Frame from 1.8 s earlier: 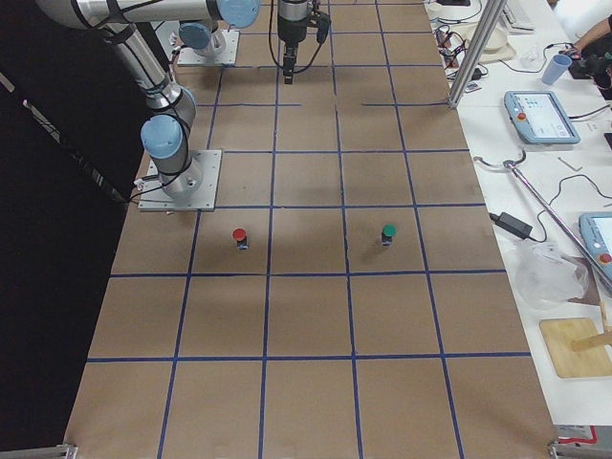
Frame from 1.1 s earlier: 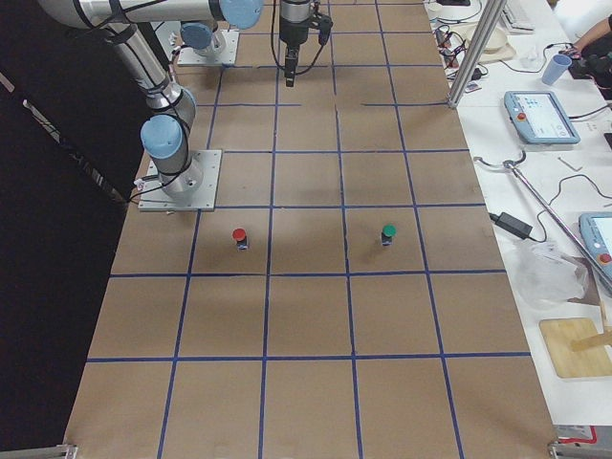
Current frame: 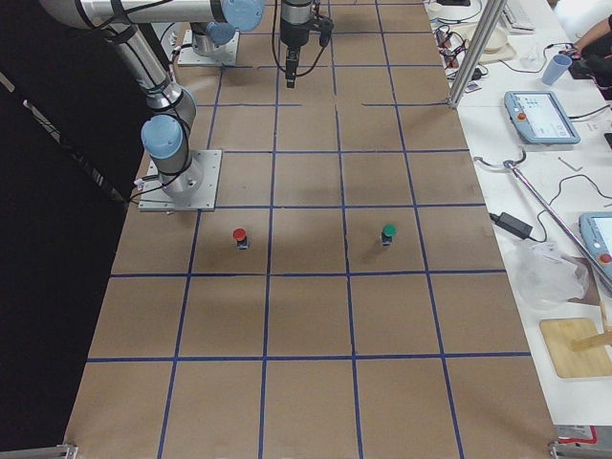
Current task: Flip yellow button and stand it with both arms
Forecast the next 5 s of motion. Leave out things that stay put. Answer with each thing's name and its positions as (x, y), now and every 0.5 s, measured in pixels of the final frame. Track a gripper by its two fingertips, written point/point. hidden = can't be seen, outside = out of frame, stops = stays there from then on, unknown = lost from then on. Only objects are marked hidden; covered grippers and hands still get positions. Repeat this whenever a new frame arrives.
robot's left gripper: outside outside outside/(319, 2) outside/(315, 4) outside/(313, 5) (320, 2)/(315, 5) outside outside outside (332, 10)/(327, 12) (325, 14)/(322, 16)
robot's right gripper: (294, 68)/(290, 87) (294, 69)/(291, 87) (293, 70)/(290, 89) (292, 72)/(288, 91) (292, 72)/(288, 91) (292, 72)/(288, 91) (294, 73)/(290, 92) (304, 72)/(298, 93) (316, 60)/(302, 82) (321, 47)/(300, 66) (336, 46)/(309, 58)

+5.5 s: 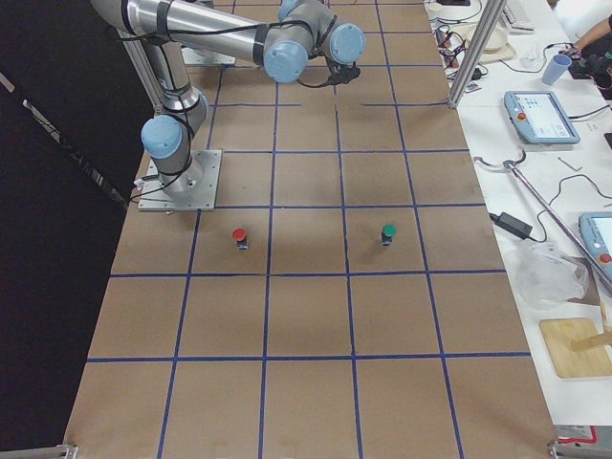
robot's left gripper: (323, 10)/(321, 9) (331, 2)/outside (327, 2)/outside (324, 2)/outside outside outside stops
robot's right gripper: (342, 40)/(314, 50) (346, 35)/(317, 41) (349, 24)/(320, 30) (347, 17)/(319, 22) (343, 15)/(315, 17) (340, 9)/(311, 10) (334, 0)/(304, 2) outside outside outside outside

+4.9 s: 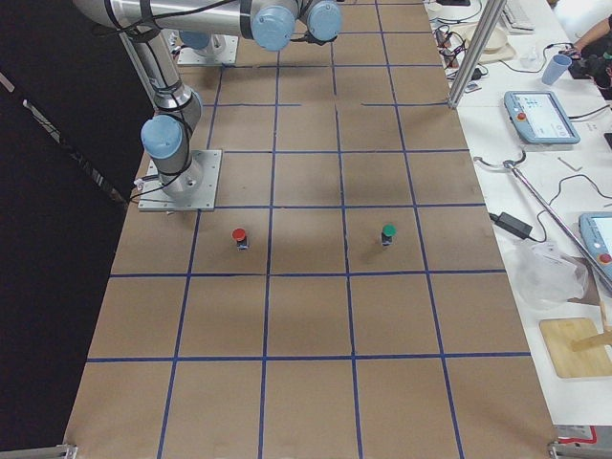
yellow push button: hidden hidden hidden hidden hidden hidden (301, 83) (302, 108) (305, 132) (310, 157) (312, 181)
robot's left gripper: outside outside outside outside outside (322, 5)/outside (325, 2)/(323, 3) outside outside stops
robot's right gripper: outside outside outside outside (333, 3)/(319, 4) (320, 44)/(307, 49) (307, 78)/(300, 89) (307, 101)/(304, 112) (312, 128)/(307, 139) (317, 145)/(319, 156) (319, 179)/(327, 189)

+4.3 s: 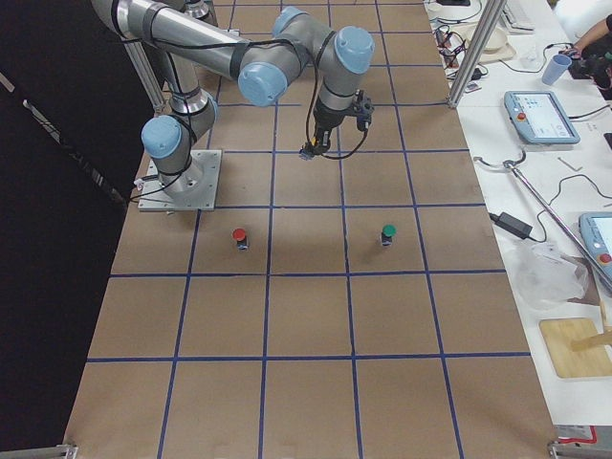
yellow push button: (309, 149) (312, 174) (314, 198) (316, 215) (317, 222) (316, 228) stops
robot's right gripper: (315, 141)/(315, 153) (319, 165)/(326, 176) (318, 197)/(328, 204) (313, 209)/(325, 213) (313, 218)/(325, 220) (307, 228)/(320, 230) (310, 228)/(322, 229) (310, 228)/(322, 229) (309, 228)/(324, 229) (305, 226)/(330, 229) (303, 212)/(328, 217)

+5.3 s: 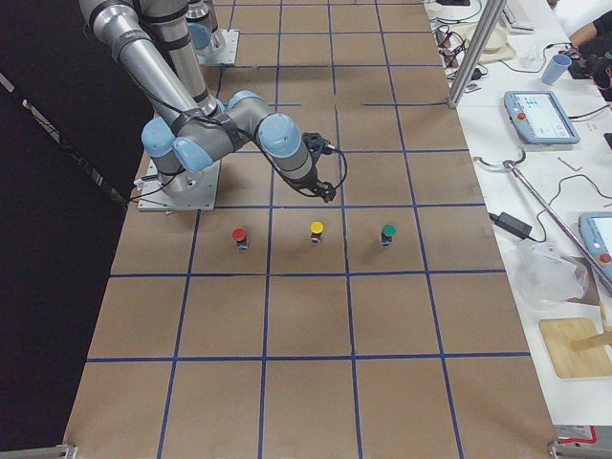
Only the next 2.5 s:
robot's right gripper: (302, 189)/(327, 200) (315, 154)/(330, 174) (320, 110)/(319, 132) (312, 69)/(305, 89) (307, 64)/(301, 82) (307, 64)/(300, 82)

